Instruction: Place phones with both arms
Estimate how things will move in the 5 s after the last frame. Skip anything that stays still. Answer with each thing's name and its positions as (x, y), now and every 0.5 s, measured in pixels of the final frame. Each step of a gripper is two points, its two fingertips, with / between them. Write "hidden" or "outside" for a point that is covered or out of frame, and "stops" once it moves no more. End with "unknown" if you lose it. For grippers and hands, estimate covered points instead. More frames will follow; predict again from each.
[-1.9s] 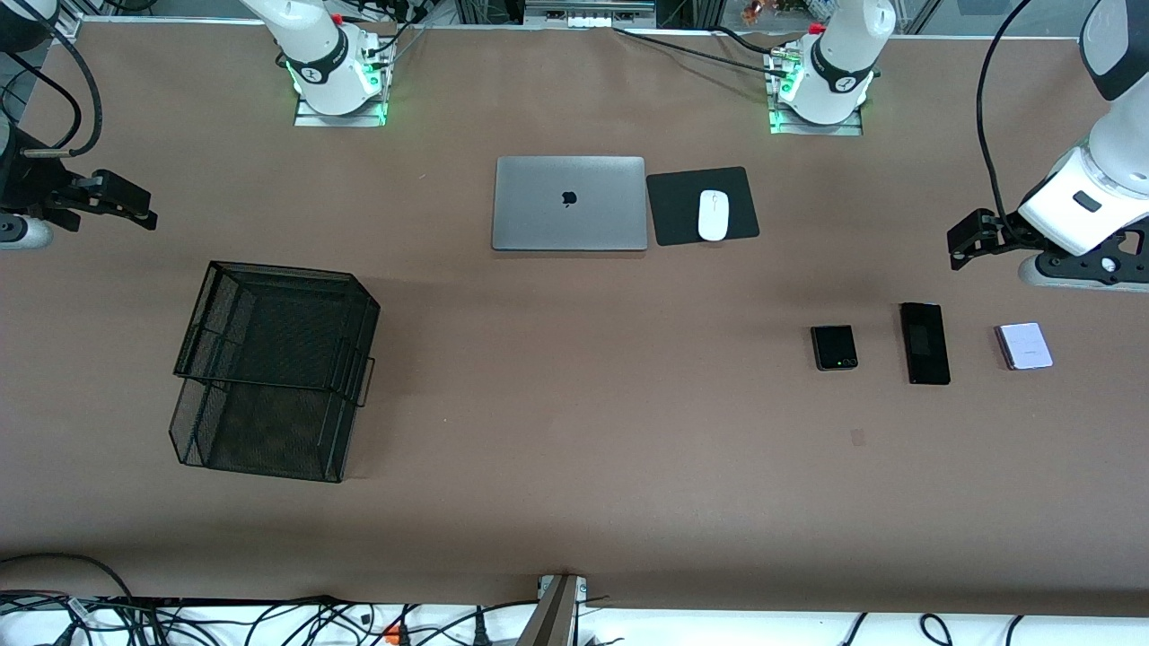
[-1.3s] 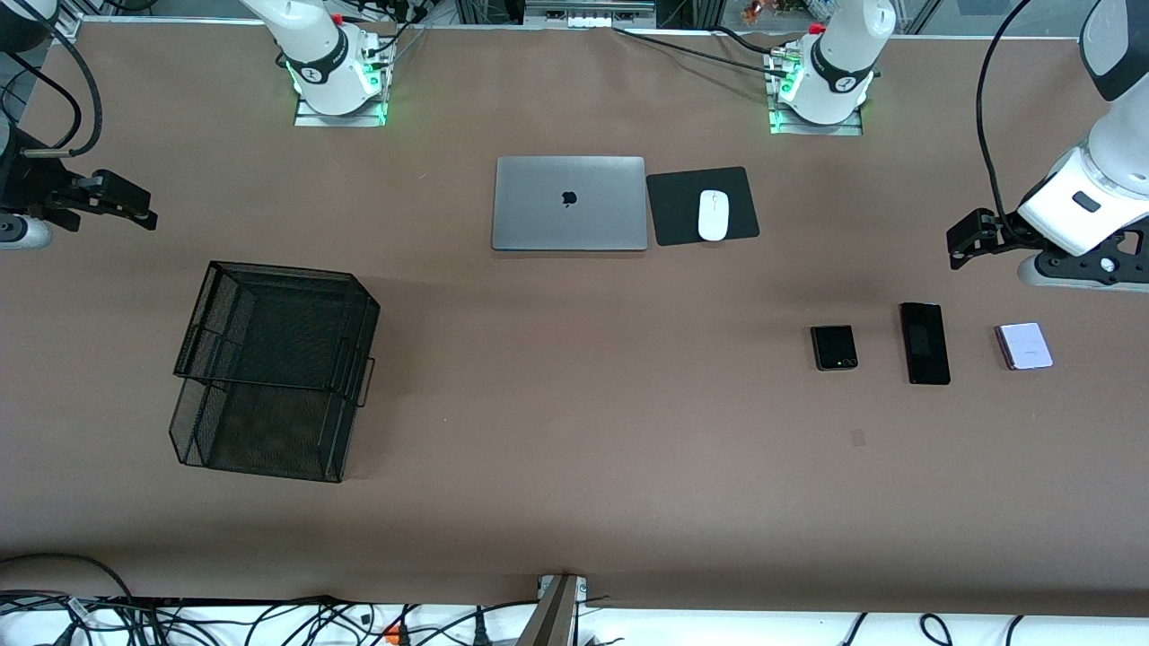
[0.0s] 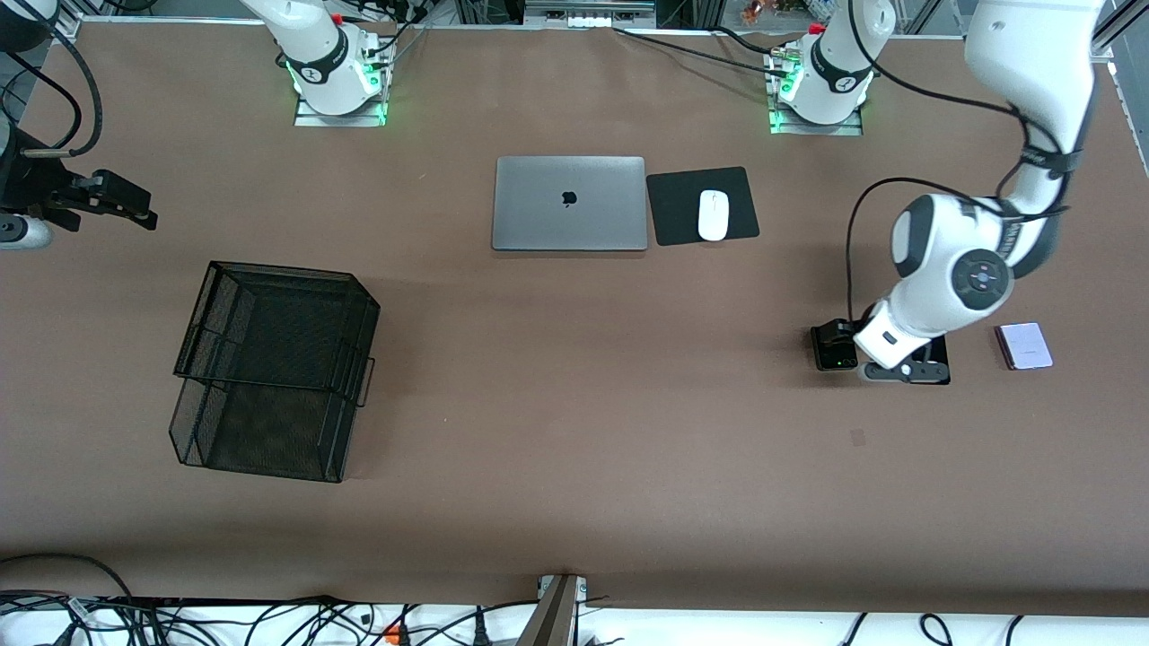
small square black phone: (833, 346) (833, 346) (833, 346) (812, 348) (639, 327) (564, 321) stops
robot's left gripper: (828, 341)/(876, 341) (810, 347)/(855, 347) (814, 352)/(852, 351) (793, 347)/(834, 351) (629, 330)/(670, 333) (545, 319)/(583, 322) (583, 333)/(631, 329) (783, 345)/(837, 335) (919, 350)/(972, 352) (905, 362)/(952, 366) (898, 349)/(942, 354)
robot's right gripper: (80, 225)/(151, 224) (80, 225)/(151, 224) (80, 225)/(151, 224) (80, 225)/(151, 224) (81, 225)/(151, 224) (81, 225)/(151, 224) (86, 229)/(156, 228) (233, 270)/(299, 260) (485, 272)/(544, 271) (546, 289)/(597, 287) (533, 319)/(579, 317)

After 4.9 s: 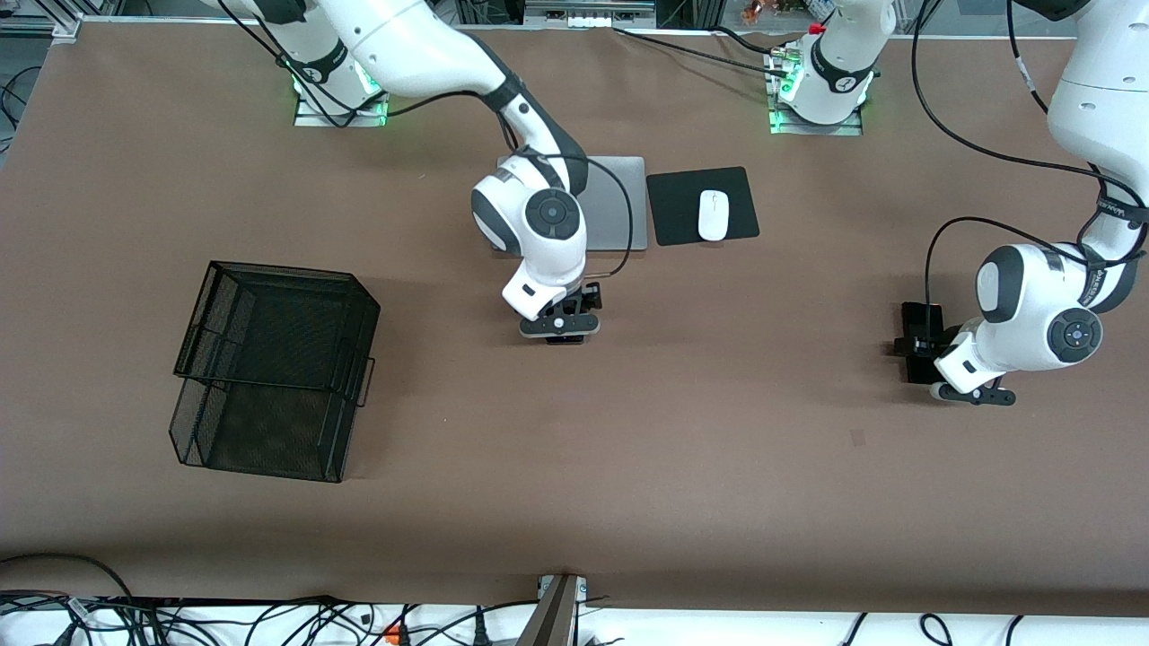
small square black phone: (564, 321) (564, 321) (564, 321) (553, 319) (375, 322) (264, 329) (240, 335) stops
long black smartphone: (925, 343) (925, 337) (942, 346) (866, 346) (700, 334) (593, 320) (567, 316) stops
robot's left gripper: (898, 350)/(943, 354) (906, 343)/(943, 347) (919, 351)/(963, 359) (842, 350)/(882, 361) (680, 340)/(720, 353) (552, 323)/(590, 329) (551, 325)/(596, 327) (711, 352)/(762, 338) (918, 350)/(973, 338) (1011, 370)/(1065, 370) (1005, 350)/(1053, 349)
robot's right gripper: (533, 317)/(580, 315) (536, 322)/(581, 320) (543, 326)/(583, 323) (517, 326)/(557, 325) (352, 321)/(401, 319) (213, 332)/(259, 330) (210, 337)/(261, 335) (203, 331)/(260, 328) (374, 305)/(432, 301) (545, 284)/(597, 278) (547, 316)/(594, 308)

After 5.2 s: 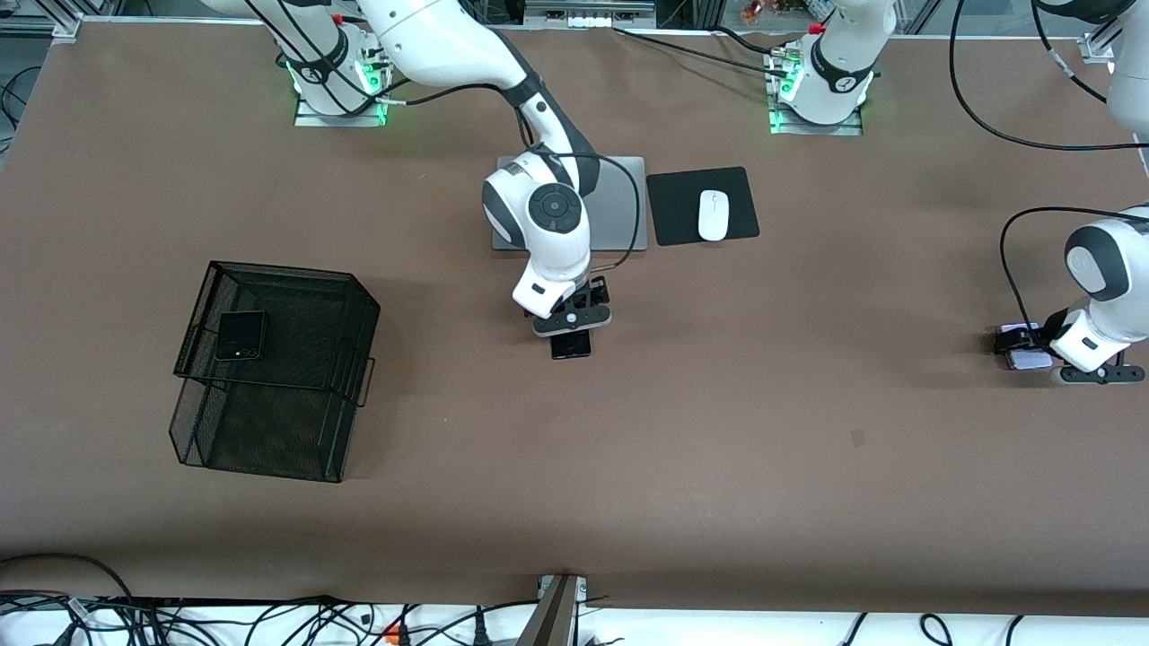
long black smartphone: (567, 318) (567, 318) (571, 318) (566, 312) (438, 314) (298, 325) stops
lavender folded phone: (1023, 346) (1023, 346) (1020, 341) (988, 341) (789, 348) (611, 339) (575, 334) stops
robot's left gripper: (999, 349)/(1047, 348) (999, 348)/(1047, 347) (996, 343)/(1036, 341) (962, 339)/(1002, 341) (767, 345)/(807, 347) (590, 337)/(628, 342) (561, 336)/(605, 340) (734, 333)/(788, 329) (891, 312)/(962, 317) (975, 275)/(1051, 277) (960, 269)/(1033, 272)
robot's right gripper: (543, 320)/(588, 312) (544, 322)/(588, 315) (551, 323)/(588, 317) (542, 316)/(582, 310) (411, 315)/(458, 317) (274, 321)/(320, 323) (281, 317)/(325, 319) (258, 318)/(314, 320) (353, 298)/(410, 304) (522, 295)/(575, 305) (554, 311)/(601, 319)

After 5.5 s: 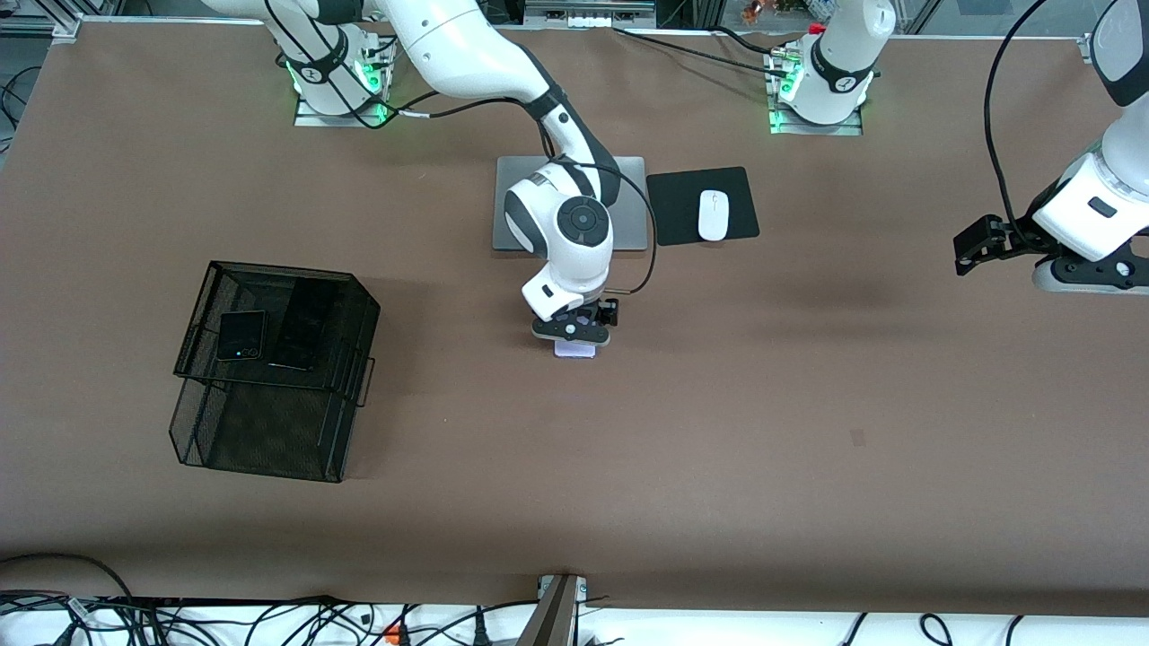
lavender folded phone: (574, 334) (560, 327) (546, 320) (506, 323) (315, 386) (227, 426) (247, 429) (259, 432) stops
robot's right gripper: (550, 321)/(595, 329) (551, 327)/(594, 334) (554, 328)/(594, 333) (481, 304)/(531, 312) (274, 364)/(328, 365) (185, 413)/(239, 409) (224, 422)/(271, 420) (224, 424)/(277, 422) (188, 381)/(249, 376) (139, 309)/(206, 305) (68, 242)/(140, 239)

